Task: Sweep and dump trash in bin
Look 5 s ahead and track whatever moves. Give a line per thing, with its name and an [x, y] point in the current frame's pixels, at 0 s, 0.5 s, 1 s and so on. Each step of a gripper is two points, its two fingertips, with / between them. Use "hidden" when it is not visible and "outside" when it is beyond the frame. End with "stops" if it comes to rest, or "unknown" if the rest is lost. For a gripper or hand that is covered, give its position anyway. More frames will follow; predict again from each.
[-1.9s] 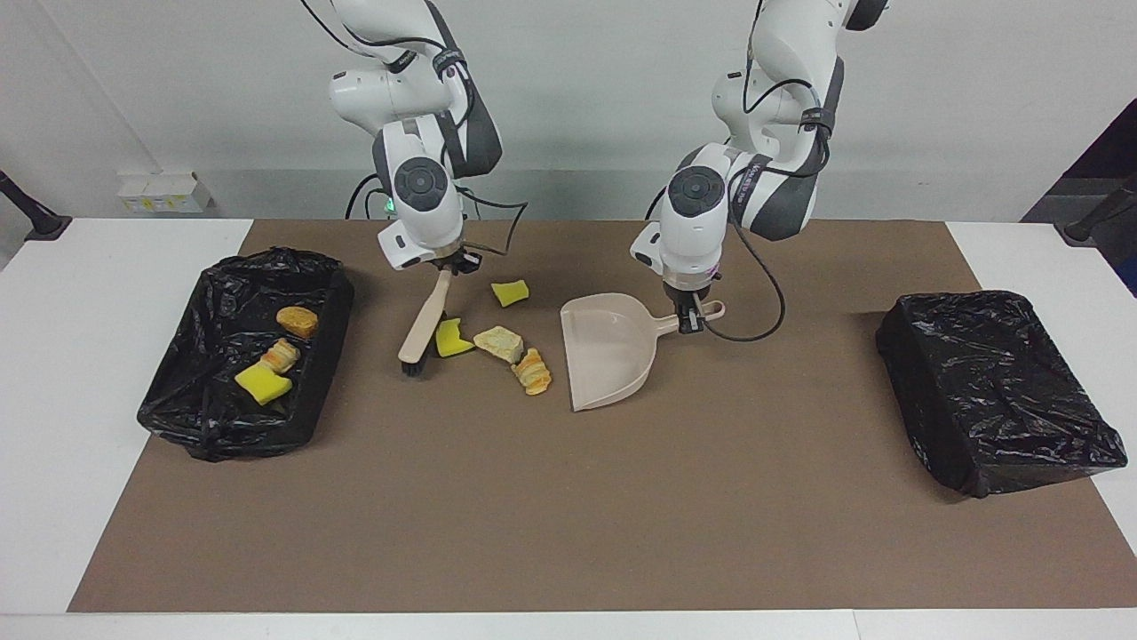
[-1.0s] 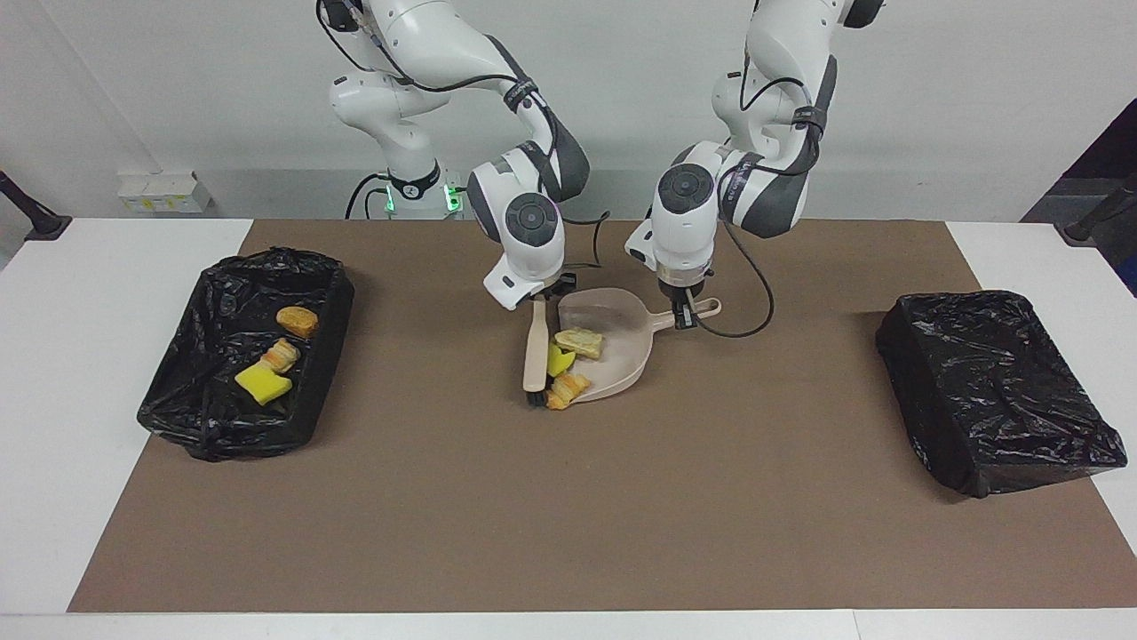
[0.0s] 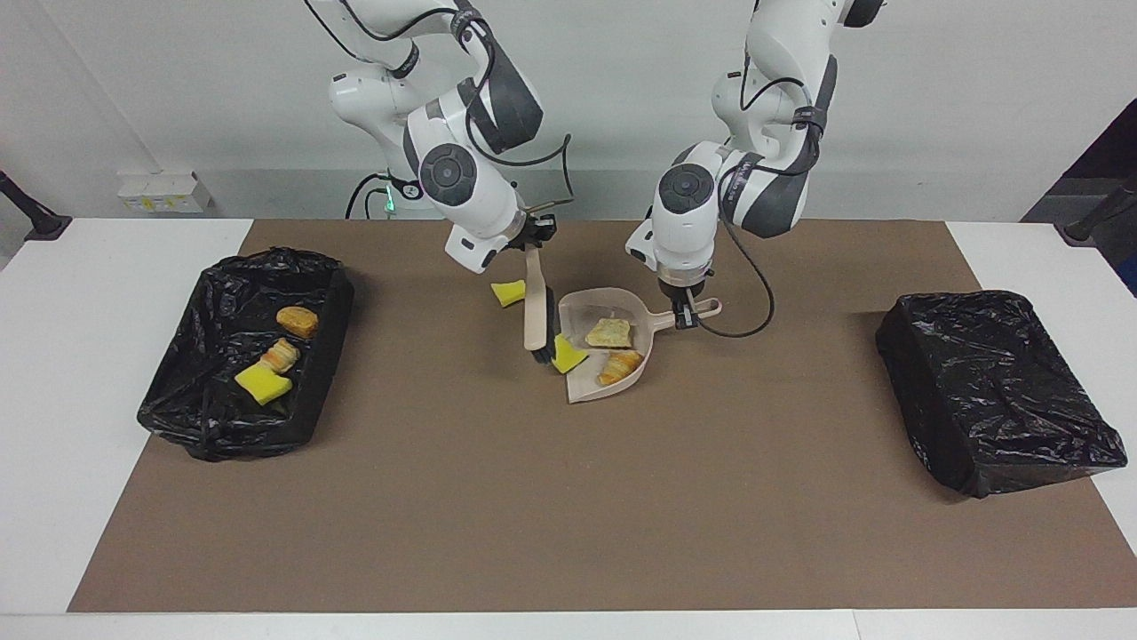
beige hand brush: [537, 302] [491, 294] [473, 260] [495, 260] [521, 284] [562, 297] [554, 283] [531, 276] [497, 279] [499, 287] [520, 294]
beige dustpan: [611, 340] [609, 322] [604, 313] [603, 313] [602, 313] [601, 313] [602, 314] [605, 321] [641, 325] [728, 331] [848, 335]
large yellow sponge piece: [568, 354] [563, 348] [558, 345] [557, 345] [563, 344] [586, 341] [588, 340] [594, 344] [630, 348] [725, 355] [855, 357]
small yellow sponge piece: [510, 292] [510, 292] [510, 292] [513, 292] [536, 298] [583, 308] [588, 299] [593, 300] [625, 300] [709, 307] [819, 308]
pale bread piece: [609, 332] [607, 315] [600, 308] [600, 308] [602, 308] [611, 303] [614, 294] [618, 294] [653, 297] [739, 301] [851, 301]
golden croissant piece: [618, 368] [614, 350] [608, 338] [606, 338] [607, 337] [615, 331] [613, 329] [618, 334] [655, 337] [750, 344] [876, 344]
robot's left gripper: [677, 313]/[681, 326] [675, 298]/[677, 311] [666, 291]/[669, 304] [666, 291]/[669, 304] [664, 293]/[666, 306] [664, 293]/[666, 306] [664, 293]/[667, 306] [667, 296]/[671, 309] [707, 303]/[711, 316] [800, 302]/[808, 315] [920, 297]/[933, 310]
robot's right gripper: [525, 247]/[538, 244] [492, 238]/[504, 238] [489, 207]/[500, 211] [511, 210]/[522, 214] [533, 243]/[544, 247] [574, 248]/[586, 248] [557, 226]/[569, 225] [527, 222]/[539, 222] [491, 226]/[504, 226] [493, 233]/[507, 232] [506, 237]/[520, 236]

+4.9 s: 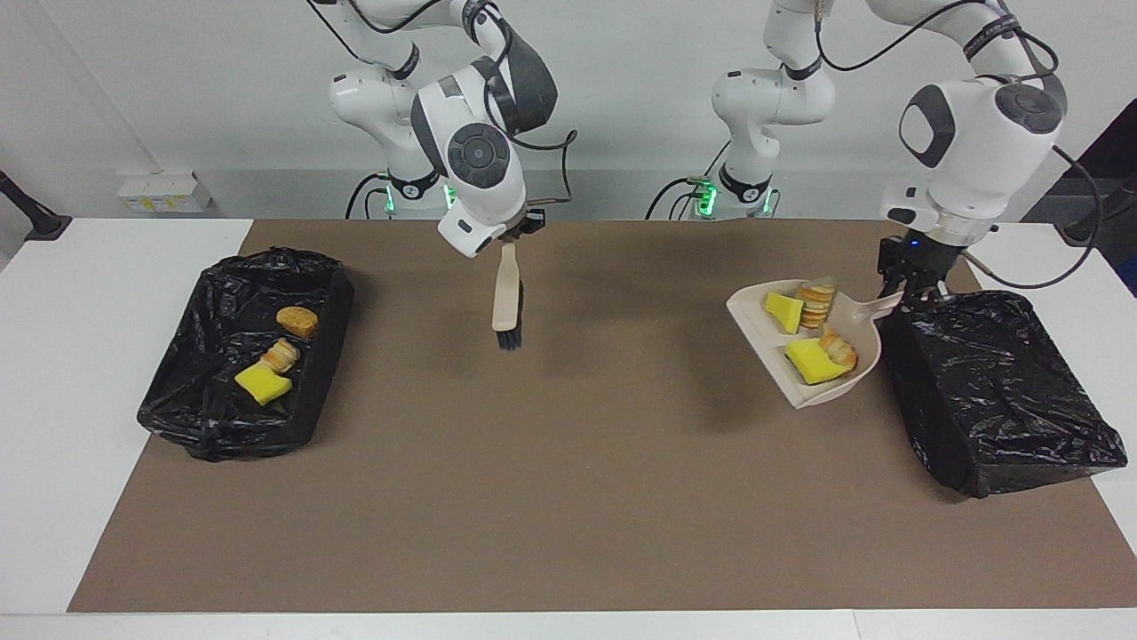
beige hand brush: [508, 293] [551, 295] [591, 288] [594, 275] [592, 262] stops
beige dustpan: [810, 338] [951, 326] [1021, 335] [1055, 330] [1067, 321] [1000, 319] [833, 355] [706, 381] [639, 395] [604, 403] [590, 403]
large yellow sponge piece: [815, 361] [962, 345] [1025, 357] [989, 367] [962, 372] stops
small yellow sponge piece: [784, 311] [916, 301] [985, 309] [956, 322] [931, 330] stops
pale bread piece: [815, 304] [948, 292] [1021, 295] [983, 312] [953, 324] stops
golden croissant piece: [837, 348] [983, 333] [1053, 342] [1018, 354] [991, 365] stops
robot's left gripper: [887, 301]/[898, 314] [1028, 283]/[1044, 295] [1113, 282]/[1129, 295] outside outside [1112, 266]/[1124, 282] [902, 307]/[912, 322] [744, 312]/[759, 321] [652, 320]/[667, 325] [601, 330]/[617, 331] [582, 328]/[600, 330]
robot's right gripper: [502, 236]/[516, 235] [537, 239]/[551, 237] [576, 237]/[589, 236] [584, 229]/[596, 229] [577, 219]/[589, 219] [575, 218]/[587, 218] [562, 219]/[602, 220] [489, 272]/[536, 270] [407, 304]/[457, 295] [338, 315]/[392, 302] [280, 305]/[342, 297]

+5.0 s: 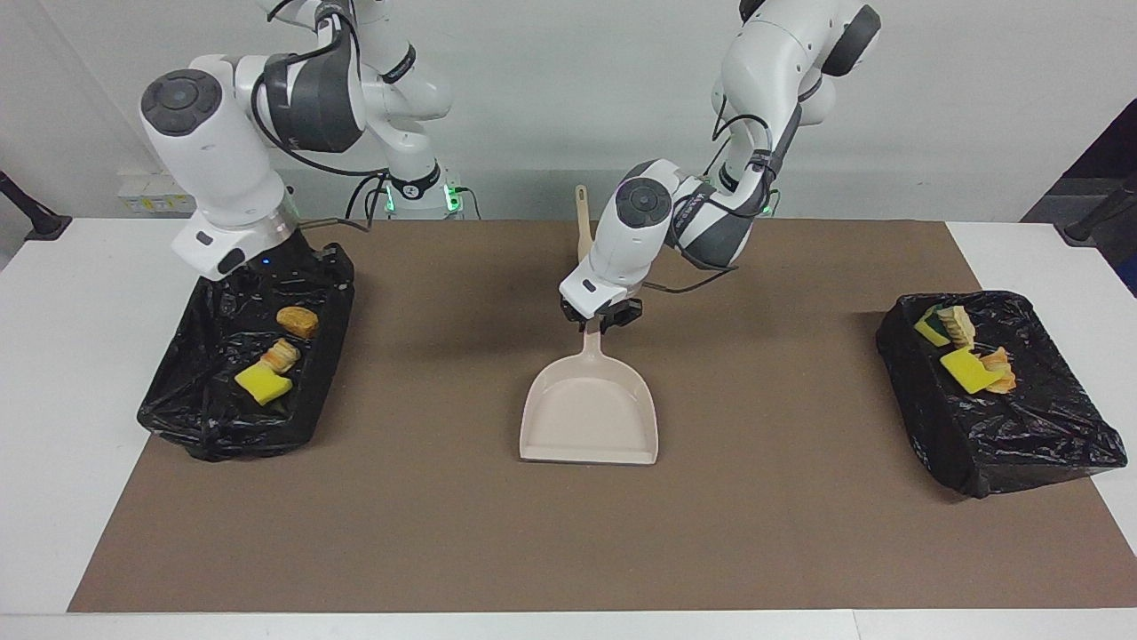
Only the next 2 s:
robot's left gripper: [582, 328]/[600, 330] [605, 319]/[654, 322] [750, 316]/[805, 319] [872, 256]/[936, 263] [901, 213]/[968, 223]
robot's right gripper: [277, 305]/[340, 297] [225, 298]/[290, 296] [212, 271]/[278, 271] [235, 231]/[298, 234] [242, 232]/[304, 233]

